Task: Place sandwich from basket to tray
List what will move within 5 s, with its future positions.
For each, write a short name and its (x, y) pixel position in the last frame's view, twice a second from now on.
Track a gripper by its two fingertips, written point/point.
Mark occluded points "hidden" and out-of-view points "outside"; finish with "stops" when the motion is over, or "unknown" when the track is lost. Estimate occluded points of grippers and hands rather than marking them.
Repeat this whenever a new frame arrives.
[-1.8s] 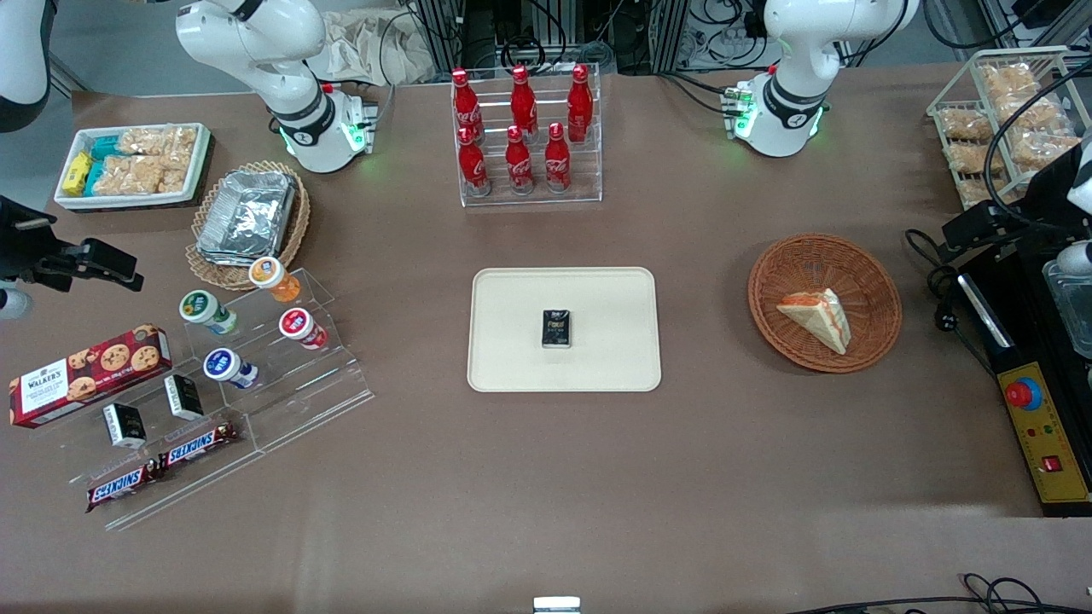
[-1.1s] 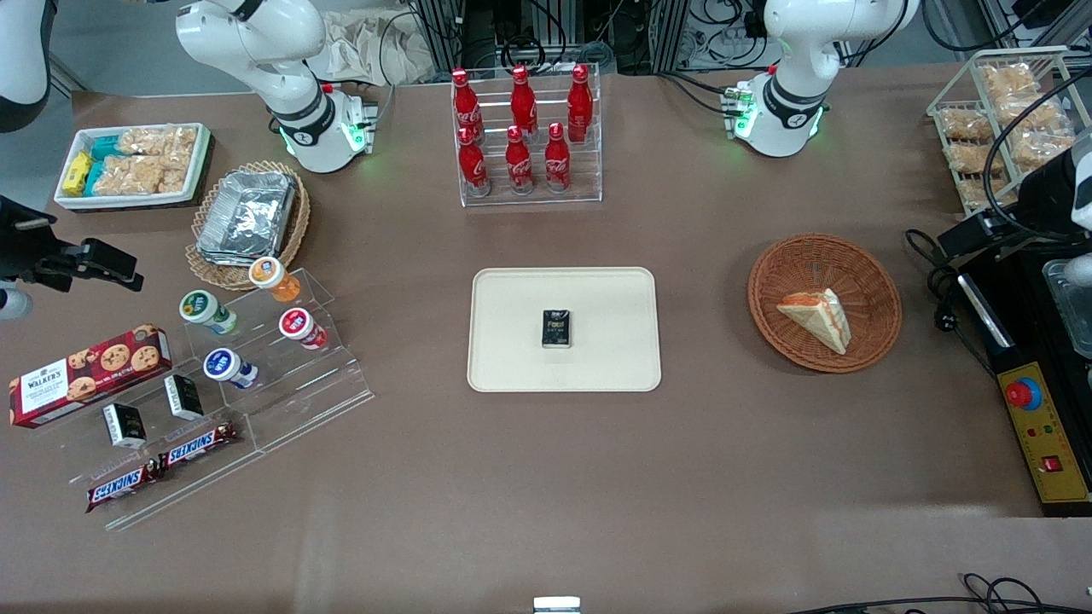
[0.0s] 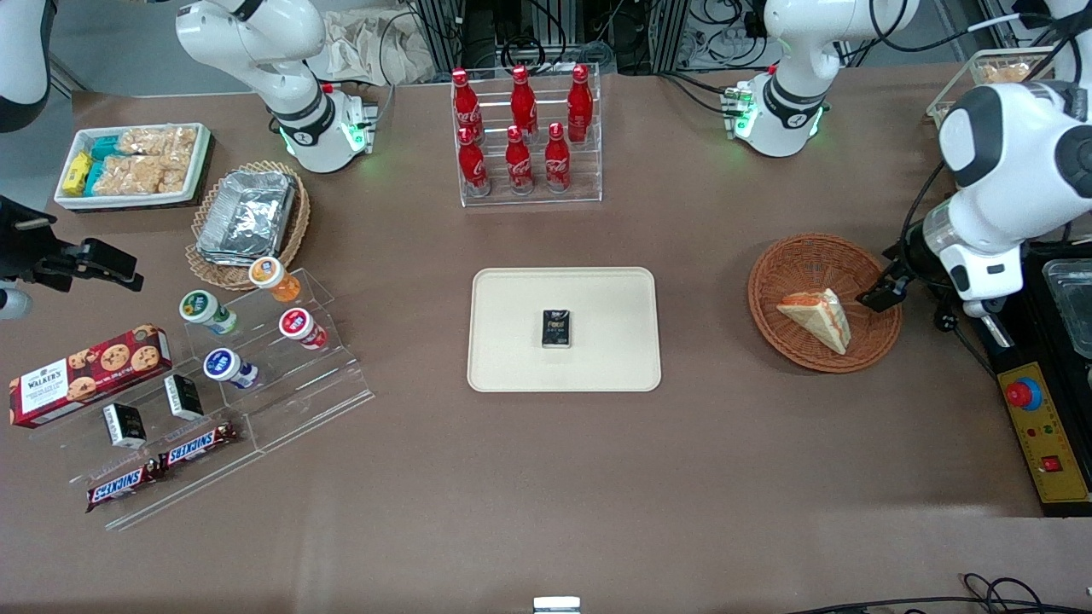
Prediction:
right gripper: (860, 298)/(872, 309) (839, 312)/(851, 322) (819, 326)/(831, 336) (815, 323)/(827, 333) (812, 320)/(824, 330) (833, 306)/(845, 317) (871, 285)/(883, 296) (859, 289)/(871, 299) (837, 304)/(849, 314) (821, 313)/(833, 323) (810, 317)/(822, 327)

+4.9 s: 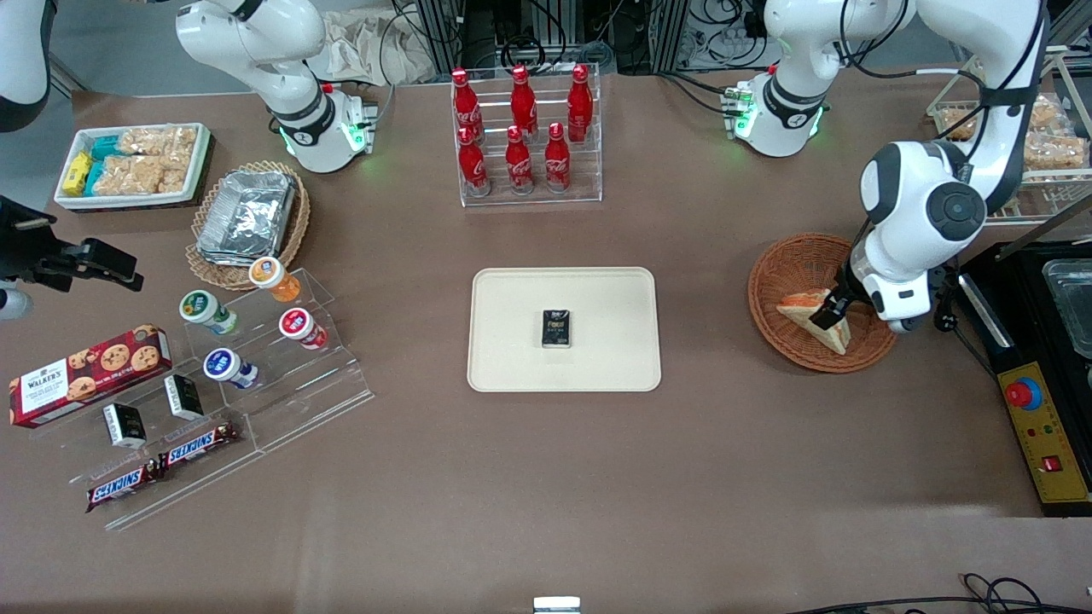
triangular sandwich: (819, 317) (819, 317) (824, 319) (819, 320) (773, 317) (726, 314) (687, 319) (659, 335) (635, 348) stops
right gripper: (812, 317)/(824, 327) (806, 316)/(818, 326) (807, 315)/(819, 325) (803, 313)/(816, 322) (759, 310)/(776, 316) (715, 307)/(736, 310) (677, 315)/(701, 317) (648, 337)/(672, 339) (623, 356)/(647, 358) (623, 356)/(647, 358) (629, 352)/(656, 354)

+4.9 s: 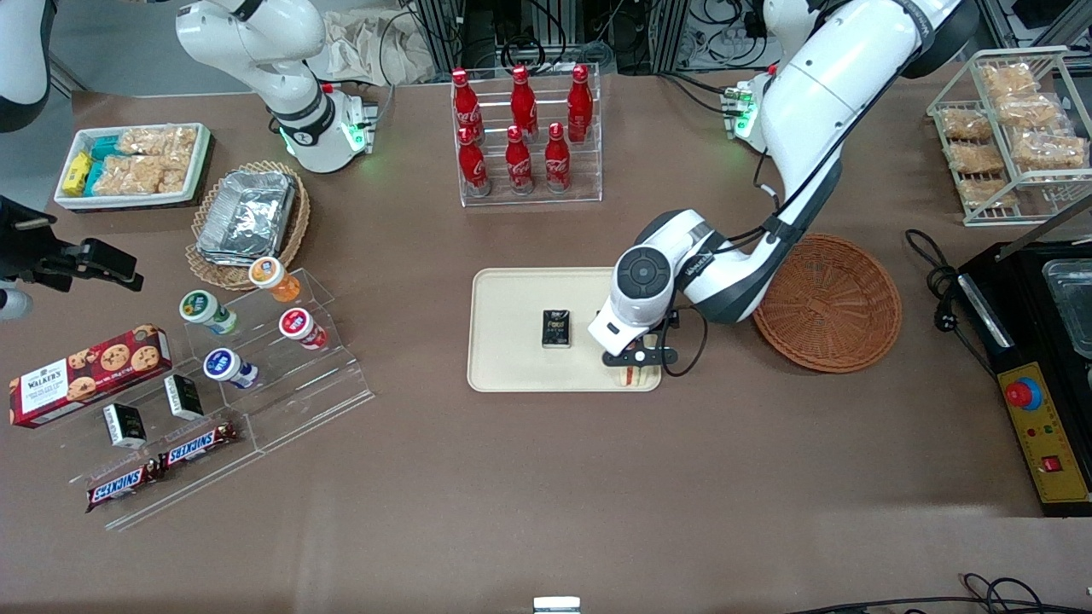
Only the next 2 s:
right gripper: (621, 356)/(648, 358) (677, 323)/(699, 330) (734, 290)/(749, 302) (811, 246)/(821, 264) (915, 188)/(921, 210)

